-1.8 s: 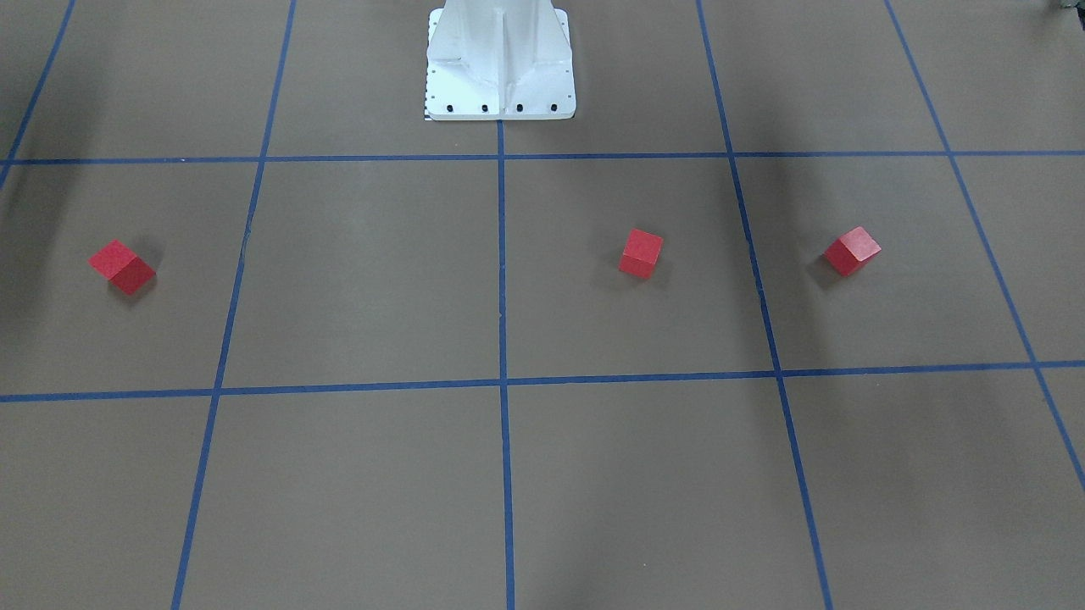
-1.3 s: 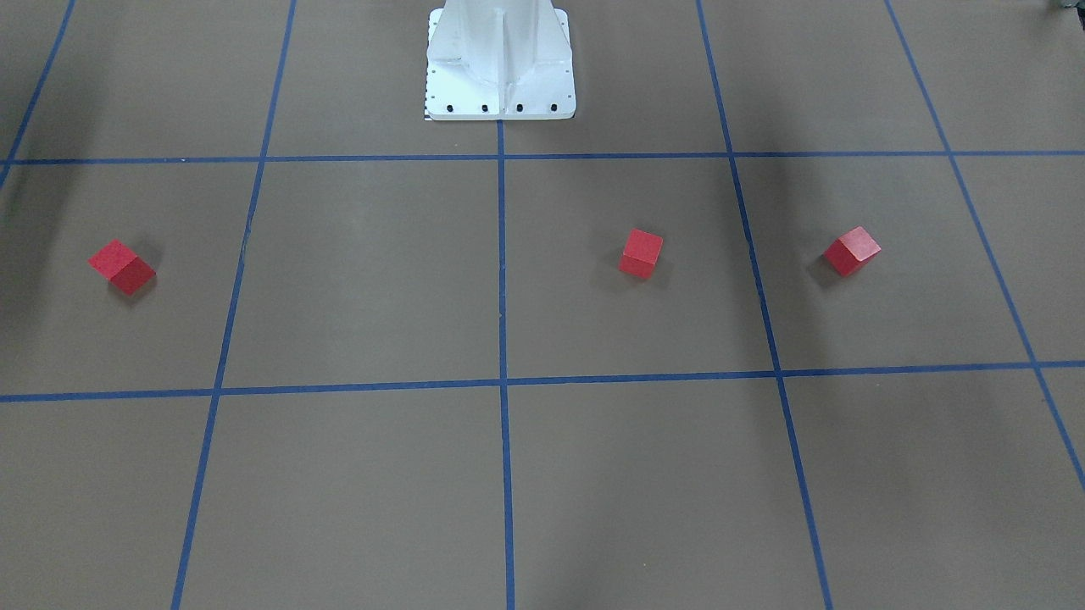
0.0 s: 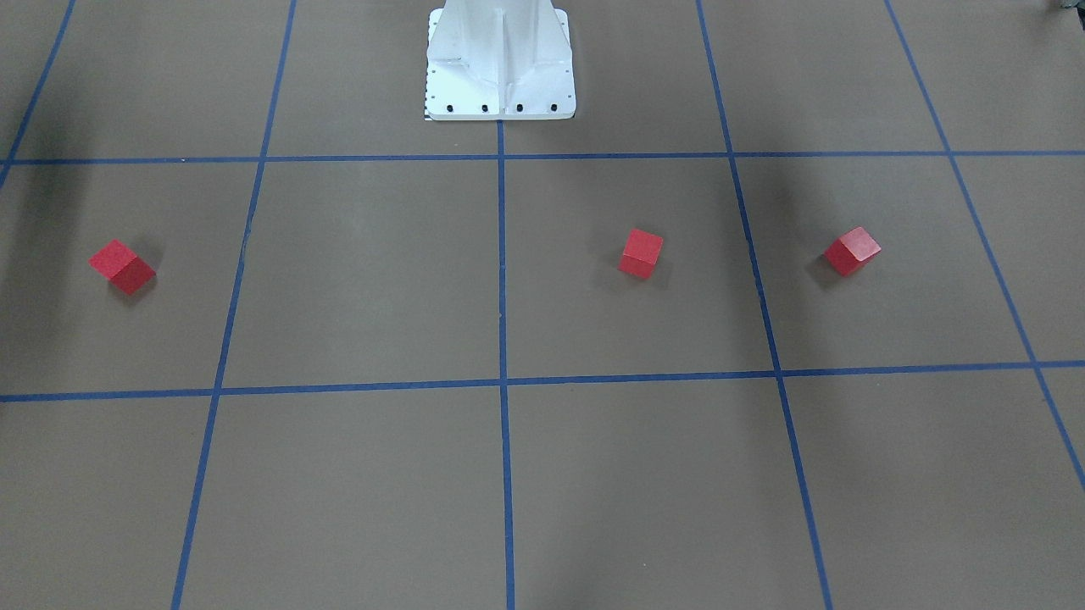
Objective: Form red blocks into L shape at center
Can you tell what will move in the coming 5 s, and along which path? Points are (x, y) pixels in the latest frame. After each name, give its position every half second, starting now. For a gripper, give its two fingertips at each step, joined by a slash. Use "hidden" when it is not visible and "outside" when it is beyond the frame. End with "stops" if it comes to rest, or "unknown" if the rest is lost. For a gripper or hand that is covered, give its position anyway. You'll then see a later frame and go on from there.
red cube block: (122, 268) (122, 268) (122, 268) (122, 268) (122, 268) (122, 268) (122, 268) (124, 268) (131, 268) (139, 268) (227, 272)
robot's right gripper: outside outside (9, 272)/outside (107, 280)/(48, 272) (127, 278)/(78, 258) (125, 272)/(81, 248) (132, 271)/(89, 247) (144, 276)/(101, 251) (139, 276)/(104, 255) (148, 267)/(118, 254) (236, 266)/(198, 265)

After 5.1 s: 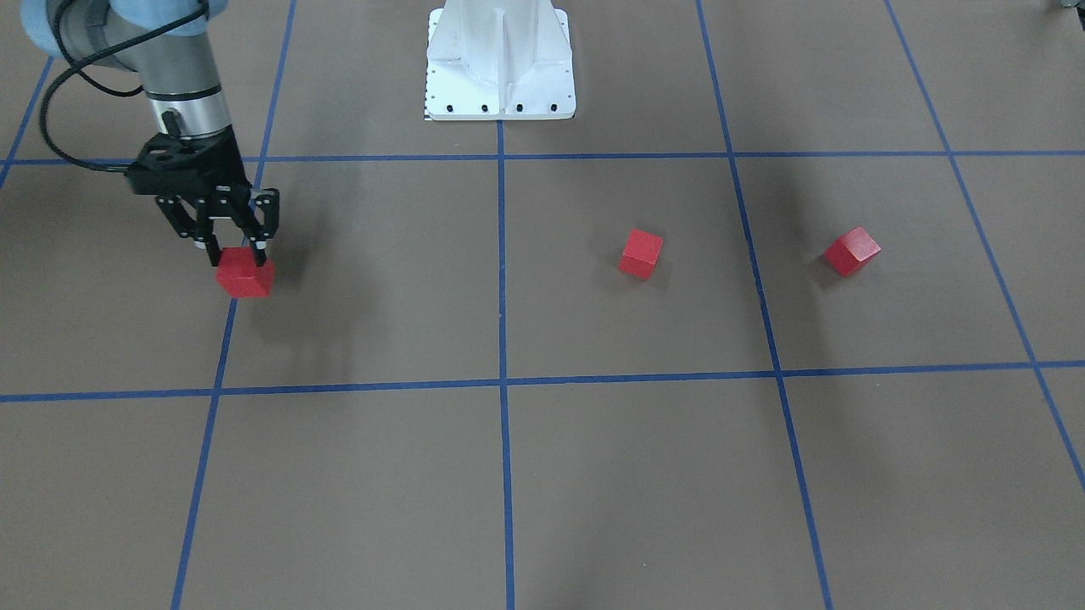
red cube block: (244, 273) (378, 267) (475, 261) (488, 254) (500, 247) stops
robot's left gripper: outside outside outside outside outside outside outside outside outside/(1042, 274) (887, 292)/(829, 255) (745, 284)/(690, 255)
robot's right gripper: (267, 264)/(229, 265) (427, 253)/(389, 255) (502, 252)/(467, 253) (517, 242)/(484, 242) (520, 240)/(487, 240) (518, 240)/(486, 239) (528, 236)/(480, 235) (530, 229)/(469, 229) (435, 265)/(362, 265) (202, 314)/(110, 322) outside

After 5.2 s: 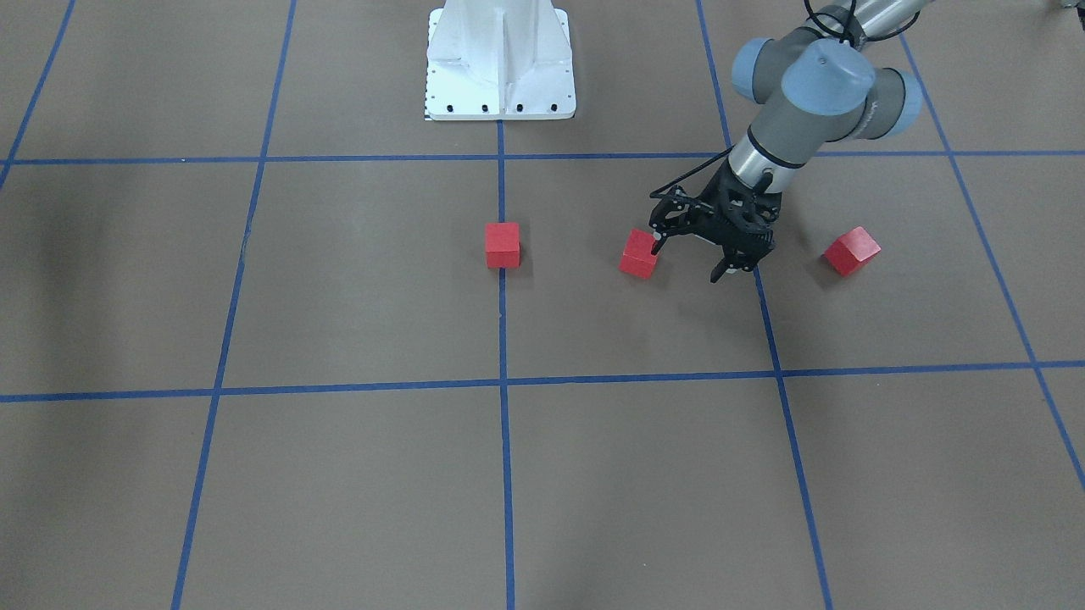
robot's left gripper: (711, 280)/(657, 254) (677, 274)/(622, 253) (671, 269)/(618, 248) (670, 266)/(624, 249) (659, 247)/(630, 237) (637, 225)/(620, 221) (657, 229)/(605, 217) (668, 236)/(612, 224) (667, 247)/(612, 235) (662, 254)/(611, 243) (650, 255)/(617, 247)

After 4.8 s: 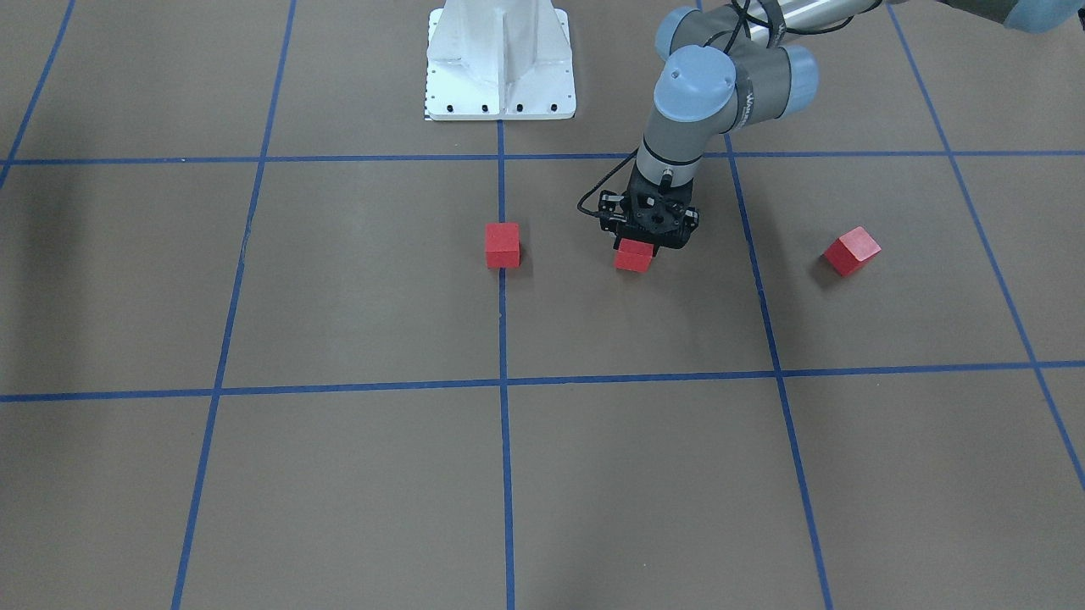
red cube block: (634, 249) (601, 257) (565, 265) (520, 272) (492, 276) (497, 275) stops
robot's left gripper: (650, 254)/(618, 247) (642, 256)/(608, 249) (566, 275)/(529, 272) (513, 288)/(476, 286) (506, 277)/(470, 275) (511, 278)/(476, 276) (517, 277)/(483, 276) stops

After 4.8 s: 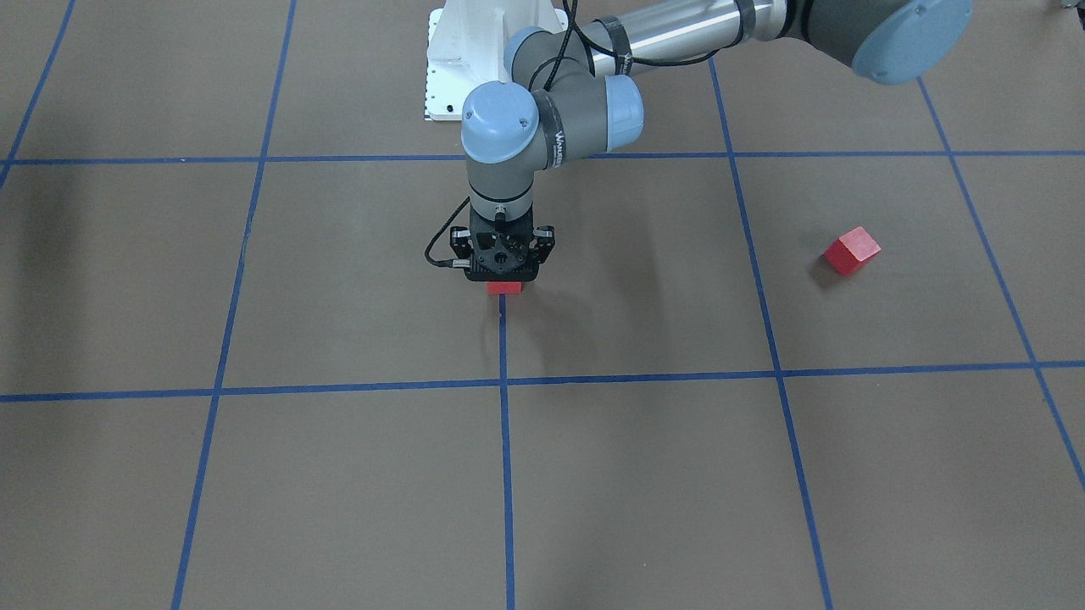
robot's left gripper: (520, 274)/(486, 274) (519, 274)/(486, 273) (520, 274)/(486, 273) (520, 274)/(486, 273) (526, 273)/(481, 272) (531, 271)/(472, 267) (644, 287)/(585, 272) (817, 302)/(761, 273) (901, 283)/(851, 246) (916, 270)/(867, 233) (911, 273)/(863, 237)

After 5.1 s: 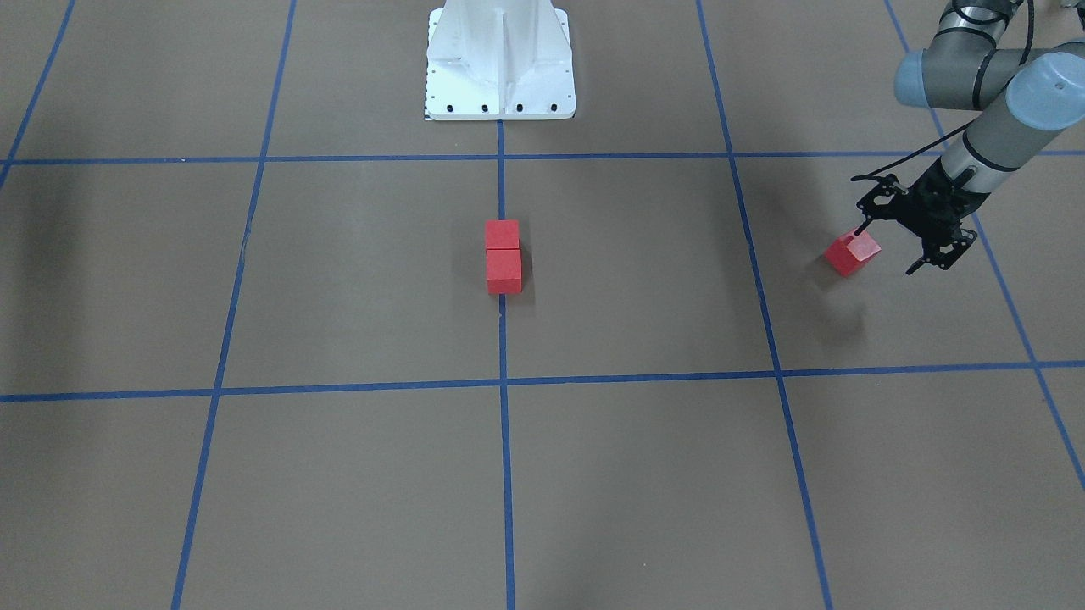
red cube block: (851, 251) (851, 251) (851, 251) (850, 249) (850, 248) (828, 250) (784, 255) (746, 266) (726, 288) (709, 282) (692, 276)
robot's left gripper: (907, 272)/(860, 236) (883, 269)/(837, 233) (873, 267)/(829, 232) (867, 264)/(827, 232) (867, 263)/(834, 235) (858, 263)/(830, 240) (803, 261)/(779, 238) (763, 285)/(736, 257) (743, 309)/(713, 280) (737, 313)/(707, 283) (715, 294)/(696, 260)

